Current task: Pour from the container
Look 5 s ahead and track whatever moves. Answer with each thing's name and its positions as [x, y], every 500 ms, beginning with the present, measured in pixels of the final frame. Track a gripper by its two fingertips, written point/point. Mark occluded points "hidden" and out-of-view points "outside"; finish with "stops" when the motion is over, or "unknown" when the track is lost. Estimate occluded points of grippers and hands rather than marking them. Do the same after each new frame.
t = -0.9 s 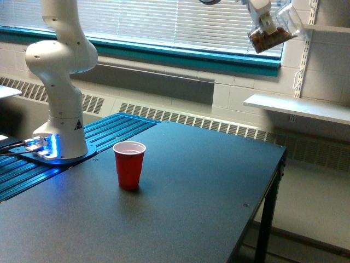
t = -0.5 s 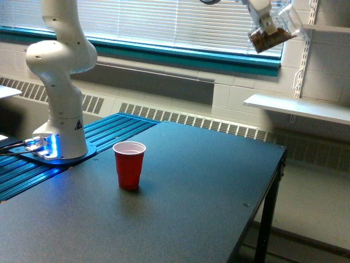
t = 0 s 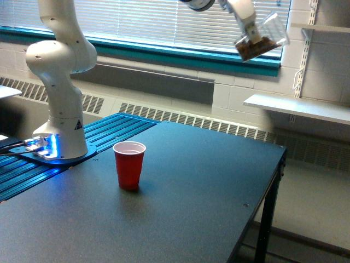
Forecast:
clear plastic container: [262, 38] [230, 55] [200, 62] [174, 71] [154, 80] [137, 85] [125, 88] [119, 88] [116, 89] [114, 92] [112, 95]
pile of brown almonds: [255, 49] [223, 66] [193, 73] [167, 81] [147, 90] [129, 94] [117, 95] [111, 95] [109, 95] [109, 98] [108, 101]
single brown almond: hidden hidden hidden hidden hidden hidden hidden [132, 105] [133, 107] [161, 162] [176, 211]
gripper: [254, 45]/[254, 45] [225, 61]/[226, 62] [196, 69]/[197, 69] [170, 78]/[171, 78] [151, 87]/[152, 87] [134, 92]/[135, 92] [122, 93]/[123, 93] [116, 92]/[117, 92] [113, 93]/[115, 93] [111, 95]/[113, 95] [109, 98]/[111, 98]

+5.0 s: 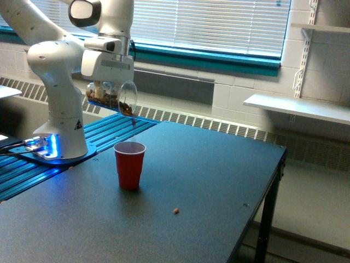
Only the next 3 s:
clear plastic container: [112, 95] [108, 98] [106, 101] [105, 106] [107, 111] [108, 112] [108, 114]
pile of brown almonds: [108, 101] [107, 105] [104, 108] [109, 118] [114, 124] hidden hidden
gripper: [109, 98]/[111, 98] [105, 100]/[107, 100] [103, 103]/[104, 103] [101, 107]/[103, 107] [104, 111]/[106, 111] [105, 114]/[107, 114] [105, 115]/[107, 115]

